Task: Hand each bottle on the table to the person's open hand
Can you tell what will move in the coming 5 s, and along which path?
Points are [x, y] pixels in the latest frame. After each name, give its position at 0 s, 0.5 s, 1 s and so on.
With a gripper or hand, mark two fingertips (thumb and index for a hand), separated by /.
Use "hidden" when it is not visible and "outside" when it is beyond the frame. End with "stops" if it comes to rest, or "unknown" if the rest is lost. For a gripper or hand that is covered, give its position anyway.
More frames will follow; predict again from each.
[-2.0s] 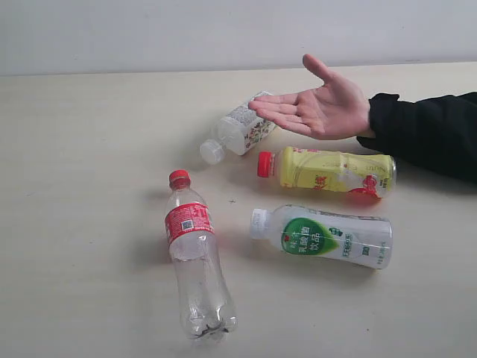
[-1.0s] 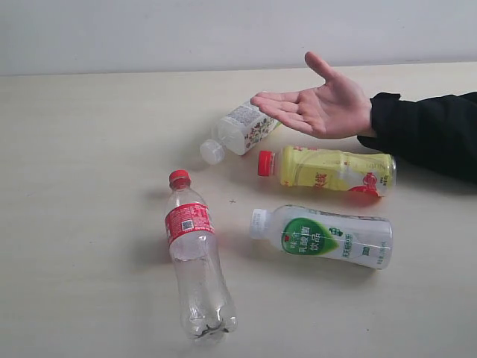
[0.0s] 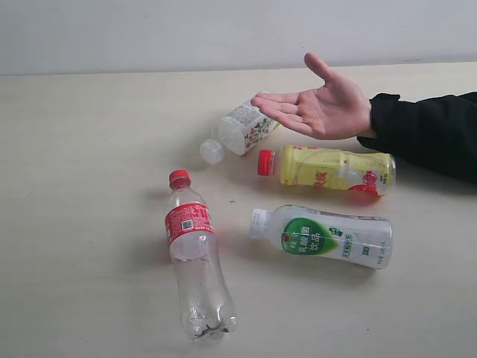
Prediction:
white bottle with green label: [323, 236] [323, 236] [323, 236] [323, 236] [323, 236] [325, 239] [327, 242] [342, 221] [359, 107] [408, 31] [381, 54]
person's hand: [307, 55]/[257, 95] [307, 55]/[258, 95] [308, 53]/[259, 91] [310, 51]/[260, 87] [312, 48]/[262, 83] [313, 47]/[264, 81] [315, 45]/[266, 79] [315, 45]/[266, 79] [314, 47]/[265, 82] stops
robot's right gripper: outside [343, 212]/[353, 176] [352, 244]/[357, 203] [340, 247]/[342, 206] [311, 250]/[310, 207] [315, 260]/[314, 217] [311, 268]/[313, 230] [322, 260]/[329, 222] [313, 111]/[354, 80] [355, 27]/[411, 4] [326, 75]/[371, 63]

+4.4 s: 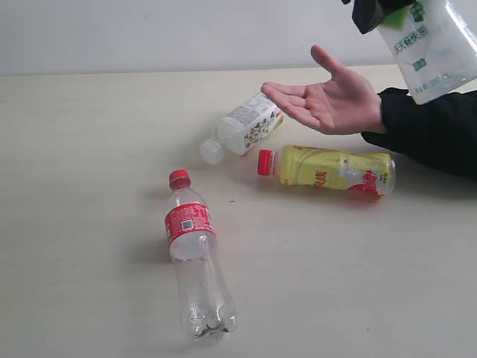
white bottle with green label: [414, 26] [387, 49] [360, 72] [332, 95] [329, 92] [328, 92] [326, 89] [333, 69] hidden hidden hidden
person's hand: [314, 48]/[265, 84] [316, 49]/[266, 83] [317, 49]/[267, 83] [319, 49]/[268, 82] [320, 47]/[268, 80] [323, 44]/[271, 75] [327, 39]/[274, 71] [338, 18]/[289, 47] outside outside outside
robot's right gripper: [359, 25]/outside [338, 67]/[385, 54] [301, 94]/[340, 85] [299, 99]/[337, 90] [295, 97]/[337, 87] [296, 92]/[340, 81] [312, 44]/[350, 35] [388, 19]/[388, 19] [471, 108]/[471, 108] outside outside

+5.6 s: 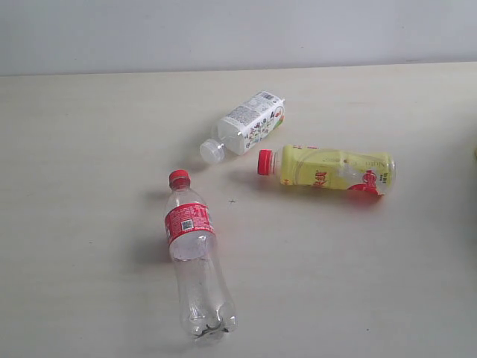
person's hand: outside [368, 0]/[308, 20] [332, 22]/[271, 65] [327, 26]/[268, 70] [326, 28]/[267, 71] [326, 27]/[268, 70] [326, 27]/[269, 68] [325, 28]/[270, 66] [323, 29]/[271, 63] [322, 31]/[272, 61] [320, 34]/[272, 60]
robot's right gripper: outside outside outside outside [405, 117]/[405, 117] [389, 140]/[389, 140] [368, 140]/[374, 135] [366, 147]/[377, 111] [355, 180]/[360, 133] [331, 188]/[332, 142] [323, 189]/[324, 141]

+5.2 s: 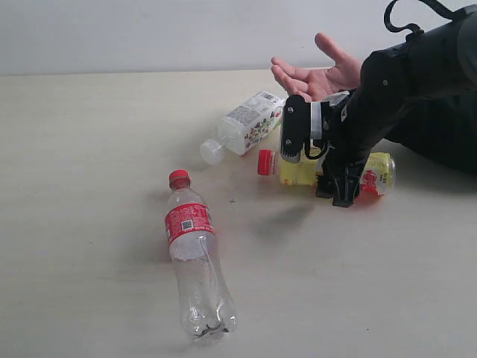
yellow bottle with red cap: [328, 169] [328, 169] [328, 169] [328, 169] [330, 168] [341, 162] [396, 137] [421, 104] [384, 80] [343, 96] [332, 102]
person's hand: [319, 35]/[273, 60] [318, 36]/[274, 57] [317, 37]/[274, 56] [315, 40]/[274, 58] [314, 42]/[274, 58] [312, 45]/[273, 61] [309, 56]/[269, 79] [312, 58]/[269, 86] [318, 56]/[268, 87] stops
robot's right gripper: [322, 197]/[323, 148] [314, 190]/[318, 142] [315, 192]/[320, 144] [315, 196]/[320, 148] [314, 194]/[318, 158] [324, 187]/[328, 149] [370, 158]/[390, 118] [388, 118]/[441, 100] [343, 81]/[390, 69] [302, 98]/[341, 88] [300, 101]/[340, 92]

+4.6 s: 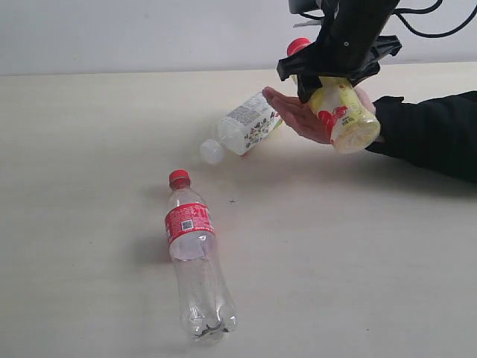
yellow bottle with red cap: [335, 101] [332, 103] [336, 92] [347, 73] [399, 29] hidden hidden hidden hidden hidden hidden
person's hand: [317, 60]/[266, 89] [318, 58]/[268, 85] [330, 43]/[282, 67] [348, 18]/[305, 40] [388, 0]/[341, 0] outside outside outside outside [337, 24]/[286, 41] [325, 42]/[274, 64]
robot's right gripper: [301, 101]/[339, 92] [297, 102]/[343, 91] [304, 72]/[356, 59] [405, 39]/[424, 34] outside outside outside stops

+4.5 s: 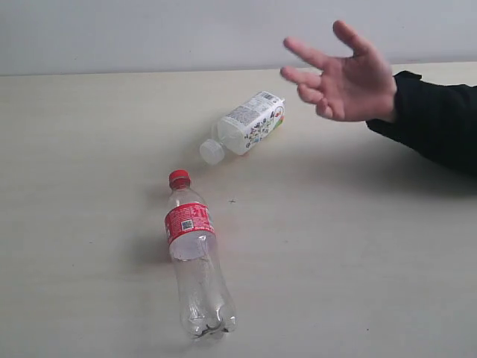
clear cola bottle with red label: [198, 256] [198, 256] [198, 256] [198, 256] [198, 256] [198, 256] [198, 256] [198, 256] [198, 256] [207, 255] [277, 203]
person's hand: [337, 24]/[286, 41] [325, 42]/[274, 64] [313, 60]/[262, 87] [304, 74]/[253, 105] [304, 75]/[253, 106] [303, 75]/[253, 107] stops
robot's right gripper: outside outside outside [369, 76]/[380, 73] [223, 133]/[238, 127] [206, 177]/[222, 167] [164, 220]/[217, 195] [167, 258]/[226, 230] [166, 263]/[224, 238] [180, 268]/[219, 250] [185, 238]/[224, 219]

